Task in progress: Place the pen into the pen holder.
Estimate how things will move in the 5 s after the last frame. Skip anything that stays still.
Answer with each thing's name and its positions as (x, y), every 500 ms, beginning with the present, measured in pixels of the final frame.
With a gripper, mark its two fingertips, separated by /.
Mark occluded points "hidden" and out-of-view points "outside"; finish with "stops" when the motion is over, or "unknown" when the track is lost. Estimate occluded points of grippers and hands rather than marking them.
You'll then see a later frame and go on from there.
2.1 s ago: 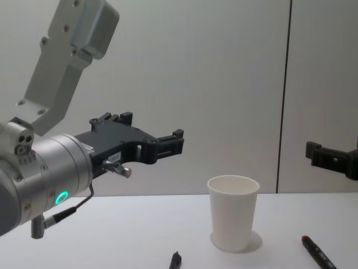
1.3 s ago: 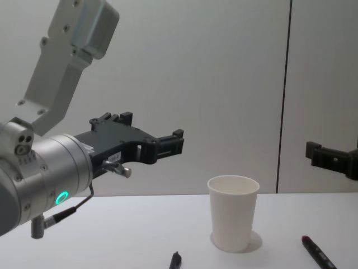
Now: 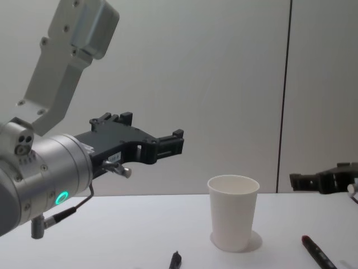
black marker with red ends: (326, 262) (326, 262) (326, 262) (326, 262) (326, 262) (326, 262) (325, 263) (322, 255) (315, 233) (303, 197) (284, 160)
right gripper: (294, 181)/(341, 169) (296, 203)/(341, 192) (290, 218)/(333, 207) (283, 229)/(325, 219) (281, 236)/(318, 228) (287, 240)/(313, 234) (294, 243)/(307, 238) (296, 234)/(303, 230) (290, 209)/(298, 206) (279, 170)/(287, 167) (263, 132)/(273, 129)

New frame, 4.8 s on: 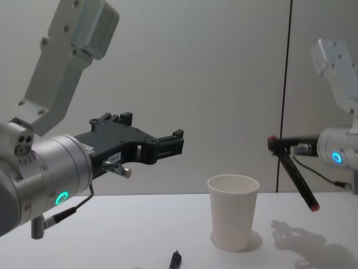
black marker with red ends: (294, 173) (271, 141) (247, 119) (238, 129) (233, 138) (235, 145) (233, 172) (229, 197) (228, 202) stops
right gripper: (271, 146)/(280, 143) (252, 112)/(261, 109) (232, 89)/(242, 86) (223, 98)/(233, 95) (218, 106)/(229, 104) (221, 112)/(231, 110) (221, 118)/(235, 115) (216, 123)/(244, 118) (217, 124)/(255, 118) (234, 122)/(274, 116) (264, 121)/(303, 116)

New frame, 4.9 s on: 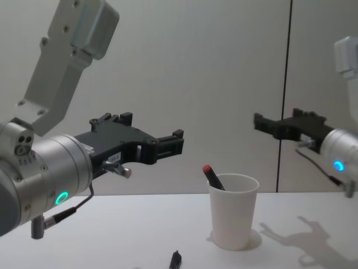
left gripper: (128, 118)/(179, 138) (128, 118)/(179, 138) (128, 118)/(179, 138) (125, 126)/(176, 145) (122, 134)/(173, 153) (119, 142)/(170, 160) (119, 181)/(170, 197) (120, 218)/(171, 232) (127, 238)/(178, 252) (133, 253)/(183, 266) (137, 261)/(186, 267)
right gripper: (257, 119)/(297, 114) (289, 129)/(329, 121) (313, 149)/(353, 137) (319, 156)/(355, 146) (326, 164)/(356, 154) (332, 172)/(357, 163) stops

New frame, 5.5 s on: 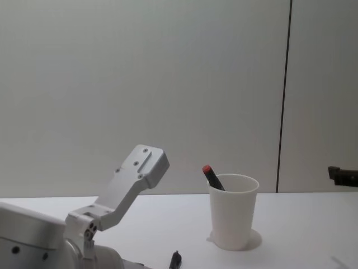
black and silver ballpoint pen: (169, 268) (169, 268) (173, 268) (171, 258) (163, 241) (155, 223) (155, 188) (181, 156) (212, 143) (234, 147) (246, 153)
left gripper: (140, 268)/(189, 268) (151, 268)/(185, 268) (163, 268)/(176, 268) (162, 260)/(168, 260) (152, 244)/(160, 246) (143, 228)/(152, 232) (140, 196)/(149, 201) (166, 164)/(176, 169) (196, 151)/(205, 157) (216, 155)/(225, 161) (225, 162)/(235, 169)

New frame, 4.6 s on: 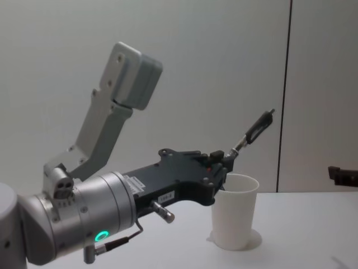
black and silver ballpoint pen: (238, 149) (246, 154) (248, 156) stops
left gripper: (219, 156)/(229, 163) (226, 163)/(235, 170) (228, 165)/(237, 172) stops
right gripper: (332, 173)/(357, 163) (332, 172)/(357, 163) (330, 171)/(357, 162) (325, 168)/(357, 160) (323, 170)/(354, 163) (318, 167)/(346, 165) (307, 156)/(332, 164) (295, 144)/(318, 161) (281, 131)/(306, 153) (269, 126)/(292, 151) (263, 123)/(283, 150)

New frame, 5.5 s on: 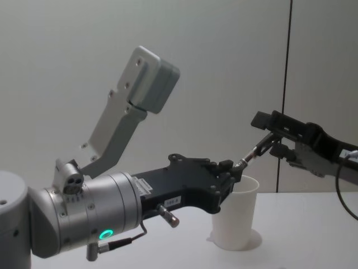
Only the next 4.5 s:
black and silver ballpoint pen: (249, 157) (249, 157) (249, 157) (249, 157) (251, 154) (254, 151) (263, 145) (274, 134) (275, 129) (267, 138)
left gripper: (228, 166)/(238, 173) (228, 166)/(238, 173) (228, 166)/(238, 173) (228, 166)/(238, 173) (227, 165)/(241, 174) (221, 160)/(249, 180) (215, 157)/(256, 184) stops
right gripper: (256, 120)/(274, 150) (258, 125)/(272, 150) (259, 131)/(271, 151) (264, 130)/(272, 144) (269, 125)/(274, 135) (272, 120)/(277, 130) (279, 113)/(284, 120) (286, 101)/(293, 106) (284, 97)/(291, 101) (273, 108)/(281, 110)

